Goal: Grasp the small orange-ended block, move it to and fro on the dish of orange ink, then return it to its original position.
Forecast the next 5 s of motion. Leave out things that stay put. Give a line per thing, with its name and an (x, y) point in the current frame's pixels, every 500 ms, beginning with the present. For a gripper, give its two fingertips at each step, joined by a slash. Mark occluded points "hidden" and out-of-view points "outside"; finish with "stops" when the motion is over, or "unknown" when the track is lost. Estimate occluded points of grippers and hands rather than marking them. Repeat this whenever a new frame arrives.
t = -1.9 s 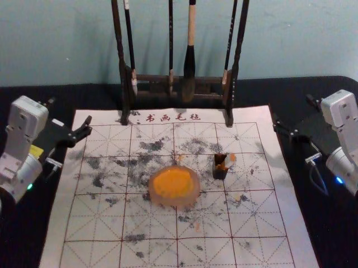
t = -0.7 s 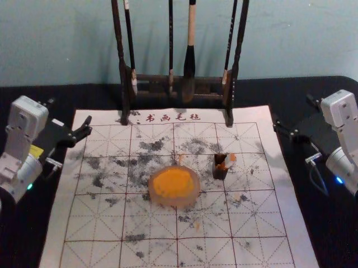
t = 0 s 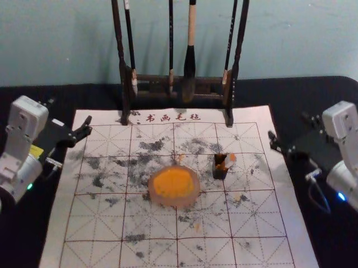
robot's right gripper: (270, 133)/(302, 115) (247, 169)/(275, 149) (224, 170)/(251, 152) (215, 157)/(243, 143) (215, 153)/(244, 141) (214, 153)/(243, 141) (215, 157)/(244, 143) (215, 156)/(243, 143) (220, 153)/(237, 145) (228, 151)/(232, 149) (228, 151)/(232, 149)

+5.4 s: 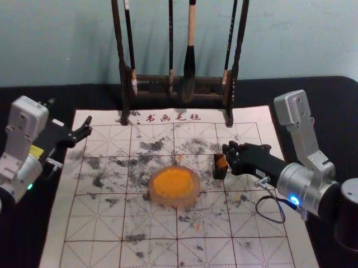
orange-ended ink block: (225, 159) (225, 145) (218, 137) (200, 145) (189, 159) (182, 163) (176, 163) (176, 164) (176, 166) (180, 165) (182, 165)
robot's right gripper: (225, 145)/(230, 142) (231, 129)/(235, 126) (219, 122)/(222, 118) (195, 132)/(197, 127) (183, 150)/(186, 146) (174, 153)/(177, 148) (169, 151)/(171, 147) (168, 153)/(170, 149) (169, 155)/(172, 150) (174, 154)/(176, 150) (176, 154)/(178, 149)

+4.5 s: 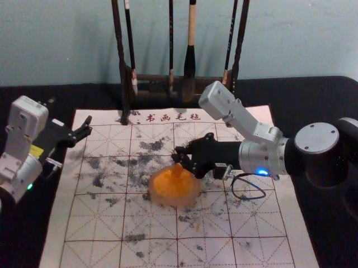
orange-ended ink block: (180, 165) (182, 165) (183, 171) (184, 176) (179, 180) (174, 180) (168, 177) (171, 172) (175, 166) (181, 165) (185, 167)
robot's right gripper: (174, 154)/(176, 150) (176, 154)/(178, 149) (179, 160)/(181, 156) (178, 166)/(180, 161) (171, 170)/(173, 165) (166, 171)/(168, 166) (160, 166)/(162, 161) (162, 158)/(164, 153) (169, 155)/(171, 150) (174, 154)/(176, 150) (178, 156)/(180, 151)

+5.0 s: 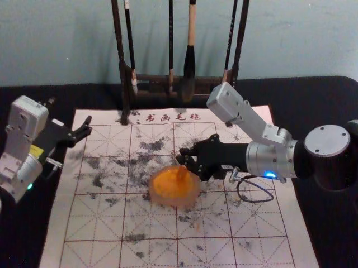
orange-ended ink block: (185, 167) (187, 173) (184, 177) (178, 180) (171, 180) (169, 175) (171, 169) (175, 164) (181, 164) (183, 169) (186, 173)
robot's right gripper: (178, 156)/(180, 151) (181, 161)/(183, 156) (178, 167)/(181, 163) (171, 170)/(173, 165) (163, 169)/(165, 164) (161, 163)/(163, 159) (163, 158)/(165, 154) (169, 153)/(171, 149) (175, 153)/(177, 149) (178, 155)/(181, 150) (182, 160)/(184, 156)

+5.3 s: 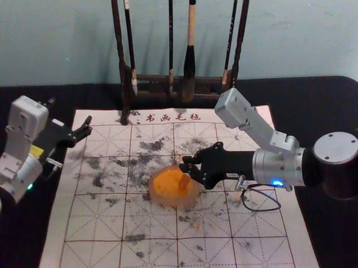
orange-ended ink block: (187, 175) (181, 175) (175, 175) (169, 174) (172, 170) (175, 166) (183, 158) (194, 149) (205, 139) (221, 139) (228, 145)
robot's right gripper: (181, 164)/(183, 160) (174, 168)/(176, 163) (167, 166)/(169, 162) (162, 162)/(164, 158) (165, 158)/(167, 153) (169, 154)/(171, 150) (171, 152)/(173, 147) (176, 143)/(178, 138) (201, 122)/(204, 119) (221, 124)/(224, 121) (228, 131)/(231, 127)

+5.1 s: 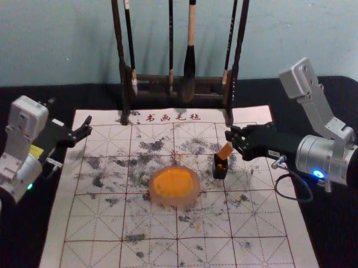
orange-ended ink block: (229, 147) (228, 151) (229, 153) (228, 154) (227, 155) (226, 157) (226, 159) (226, 160) (226, 160) stops
robot's right gripper: (228, 132)/(231, 129) (227, 136)/(230, 133) (227, 138)/(231, 135) (227, 139)/(231, 136) (226, 141)/(230, 138) (223, 144)/(227, 141) (221, 146)/(225, 143) (223, 147)/(227, 144) (221, 148)/(228, 143) (214, 152)/(233, 139) (211, 154)/(237, 137)

